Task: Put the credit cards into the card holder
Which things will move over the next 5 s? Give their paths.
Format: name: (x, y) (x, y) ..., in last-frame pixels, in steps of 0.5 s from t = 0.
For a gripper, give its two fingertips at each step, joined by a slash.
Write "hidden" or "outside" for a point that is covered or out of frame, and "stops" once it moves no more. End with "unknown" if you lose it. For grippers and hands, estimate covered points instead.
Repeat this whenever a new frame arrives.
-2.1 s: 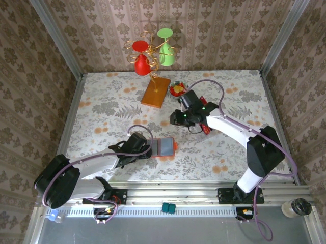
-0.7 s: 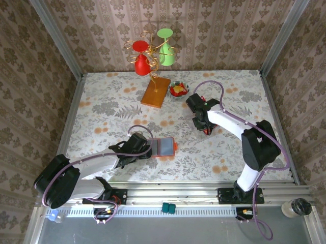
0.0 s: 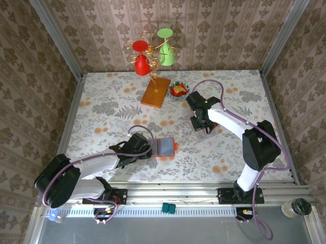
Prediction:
red credit card: hidden (188, 124) (161, 139) (158, 143) (157, 144) (157, 144) (161, 142) stops
robot's right gripper: (202, 125)/(202, 125) (188, 121)/(188, 121) (164, 137)/(164, 137) (160, 141)/(160, 141) (160, 142)/(160, 142) (159, 142)/(160, 142) (164, 141)/(165, 141) stops

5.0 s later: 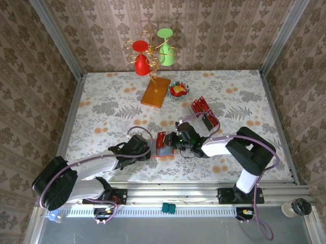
red credit card: (161, 140) (161, 142) (161, 144) (160, 147) (160, 147) (160, 149) (160, 149) (160, 150) (159, 150) (158, 151) (157, 151)
robot's right gripper: (164, 139)/(165, 139) (164, 142)/(165, 142) (163, 145)/(164, 145) (164, 147)/(164, 147) (164, 148)/(165, 148) (165, 150)/(165, 150) (164, 149)/(164, 150) (165, 149)/(165, 149) (164, 151)/(164, 151) (161, 150)/(161, 151) (165, 149)/(167, 149)

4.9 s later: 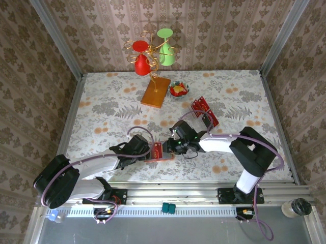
red credit card: (157, 151) (155, 151) (153, 151) (151, 151) (151, 151) stops
robot's left gripper: (135, 151)/(146, 151) (135, 151)/(146, 151) (135, 151)/(146, 150) (133, 151)/(144, 151) (132, 152)/(143, 151) (132, 152)/(143, 151) (132, 152)/(143, 151) (132, 152)/(143, 151) (132, 152)/(143, 151) (126, 150)/(138, 148) (126, 153)/(137, 151)
robot's right gripper: (163, 150)/(167, 151) (162, 147)/(162, 148) (157, 151)/(157, 151) (156, 151)/(156, 151) (156, 148)/(157, 148) (158, 147)/(158, 147) (152, 149)/(153, 149) (153, 146)/(153, 146) (156, 150)/(156, 150) stops

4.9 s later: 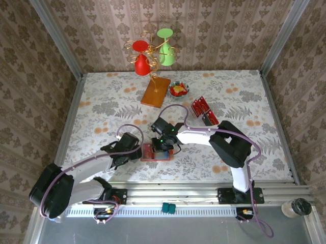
robot's left gripper: (126, 153)/(138, 151) (126, 153)/(137, 151) (126, 153)/(137, 151) (126, 153)/(138, 151) (127, 152)/(139, 151) (128, 152)/(139, 151) (128, 152)/(140, 151) (129, 151)/(140, 151) (129, 151)/(141, 149) (131, 148)/(142, 147) (132, 146)/(144, 144)
robot's right gripper: (154, 150)/(155, 150) (152, 151)/(152, 150) (158, 150)/(158, 150) (161, 148)/(161, 148) (159, 148)/(160, 148) (159, 151)/(159, 151) (156, 151)/(156, 151) (154, 151)/(154, 151) (155, 147)/(156, 147) (158, 147)/(158, 146) (159, 144)/(159, 144)

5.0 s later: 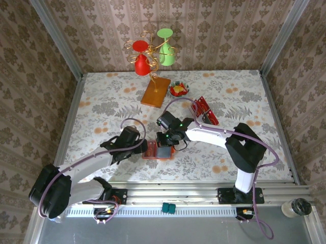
robot's left gripper: (132, 146)/(144, 144) (130, 148)/(140, 147) (130, 149)/(139, 149) (132, 149)/(140, 149) (132, 148)/(140, 149) (130, 146)/(141, 146) (126, 139)/(140, 138) (129, 139)/(146, 137) (136, 139)/(153, 138) (141, 142)/(157, 140) (142, 142)/(157, 140)
robot's right gripper: (159, 144)/(159, 144) (158, 148)/(158, 148) (156, 148)/(157, 148) (155, 149)/(156, 149) (153, 149)/(153, 149) (155, 142)/(156, 142) (169, 140)/(175, 140) (170, 144)/(178, 144) (173, 146)/(175, 146) stops

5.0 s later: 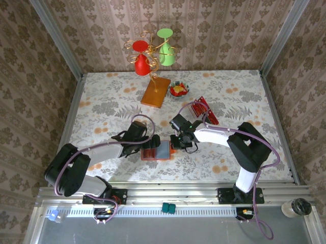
red credit card: (149, 150) (149, 150) (153, 148) (160, 148) hidden hidden hidden hidden hidden hidden hidden
orange card holder: (156, 150) (156, 150) (158, 149) (162, 147) stops
robot's left gripper: (142, 142)/(157, 140) (142, 142)/(158, 140) (148, 136)/(162, 132) (158, 138)/(171, 135) (161, 139)/(174, 136) (164, 142)/(178, 140) (161, 138)/(175, 136) (139, 130)/(154, 126) (131, 137)/(148, 135) (135, 140)/(152, 140) (141, 142)/(158, 144)
robot's right gripper: (174, 146)/(175, 146) (174, 147)/(175, 147) (174, 147)/(175, 147) (172, 142)/(173, 142) (177, 131)/(182, 132) (188, 127)/(194, 128) (186, 132)/(190, 133) (161, 137)/(163, 137) (164, 144)/(166, 144) (166, 147)/(168, 147) (167, 148)/(168, 148)

